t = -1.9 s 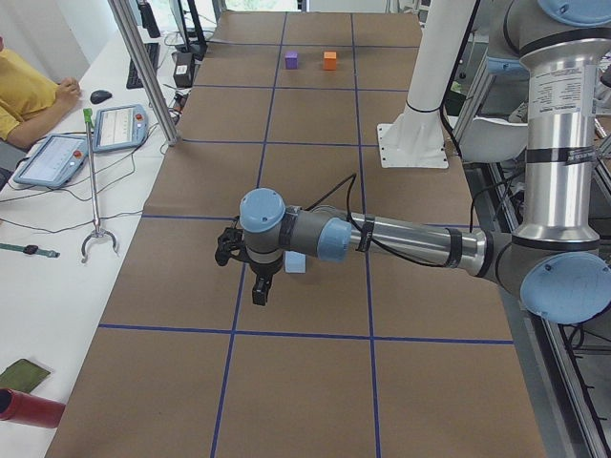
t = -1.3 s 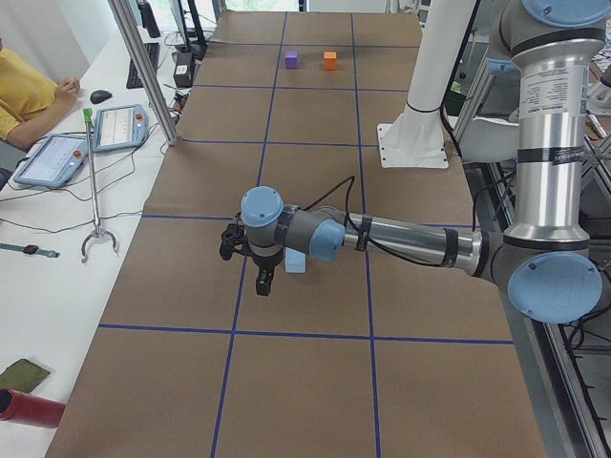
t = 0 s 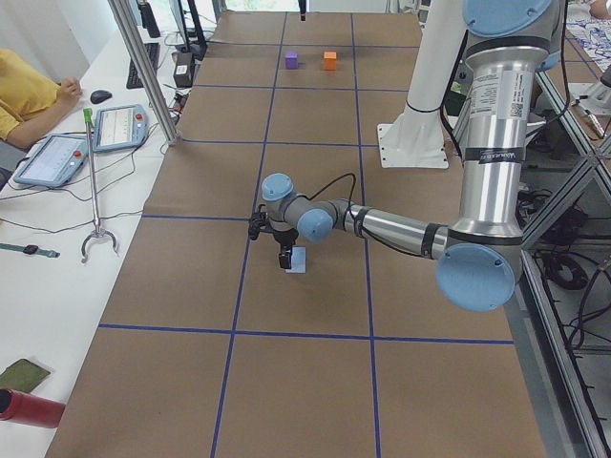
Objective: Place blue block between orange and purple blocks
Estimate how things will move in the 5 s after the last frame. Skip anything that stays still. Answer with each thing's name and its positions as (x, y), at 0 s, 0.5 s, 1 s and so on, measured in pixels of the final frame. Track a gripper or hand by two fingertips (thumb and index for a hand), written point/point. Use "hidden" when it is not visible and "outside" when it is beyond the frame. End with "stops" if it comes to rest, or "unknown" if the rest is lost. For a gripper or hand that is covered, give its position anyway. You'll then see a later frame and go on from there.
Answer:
light blue block: (296, 260) (294, 223) (292, 185) (294, 147) (305, 110) (307, 110) (309, 111) (309, 111) (309, 111) (309, 111) hidden
robot's left gripper: (289, 268)/(293, 246) (293, 269)/(296, 251) (287, 216)/(288, 202) (293, 148)/(293, 137) (305, 114)/(305, 105) (312, 108)/(312, 95) (305, 107)/(304, 92) (298, 118)/(298, 102) (295, 149)/(298, 131) stops
robot's right gripper: (305, 21)/(303, 13) (305, 23)/(303, 16) (305, 26)/(303, 19) (307, 30)/(304, 25) (308, 32)/(305, 27) (307, 34)/(303, 29) (300, 37)/(297, 31) (295, 60)/(295, 55) (307, 90)/(309, 84) (311, 102)/(313, 92) (309, 109)/(308, 98)

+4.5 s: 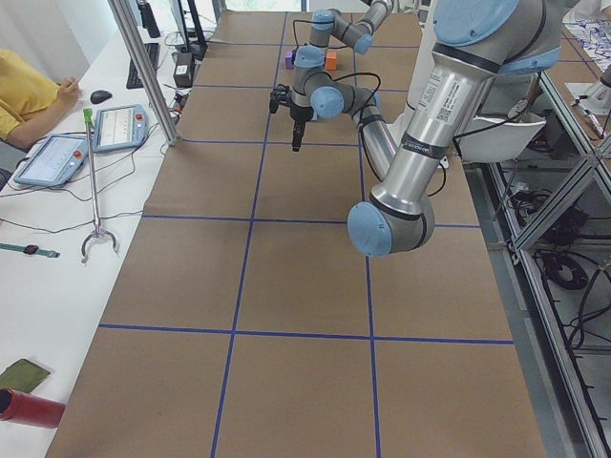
robot's right gripper: (311, 101)/(313, 91) (309, 109)/(309, 97) (310, 113)/(308, 101) (309, 116)/(308, 108) (304, 93)/(303, 86) (310, 62)/(310, 57) (313, 53)/(314, 48) (311, 53)/(312, 48) (306, 57)/(308, 52) (307, 60)/(309, 55) (310, 64)/(311, 58)

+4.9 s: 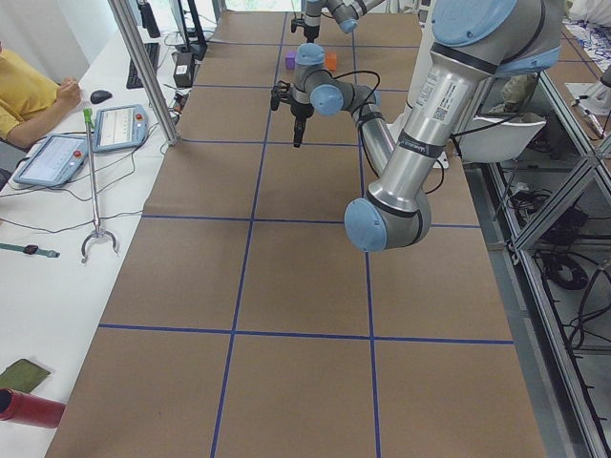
human hand on the left: (71, 83)/(78, 85) (71, 83)/(78, 84) (71, 82)/(78, 83) (70, 83)/(77, 83) (70, 83)/(76, 84) (70, 83)/(76, 83) (70, 82)/(76, 82) (69, 82)/(76, 82) (69, 81)/(76, 82) (49, 66)/(56, 65) (19, 41)/(24, 39)
robot's left gripper: (297, 147)/(300, 129) (300, 147)/(303, 129) (301, 147)/(304, 129) (300, 145)/(303, 126) (285, 160)/(291, 142) (262, 222)/(272, 197) (261, 272)/(269, 240) (266, 279)/(273, 247) stops
robot's right gripper: (309, 63)/(310, 57) (310, 66)/(311, 60) (309, 65)/(310, 57) (310, 49)/(312, 41) (307, 22)/(308, 16) (299, 6)/outside stops

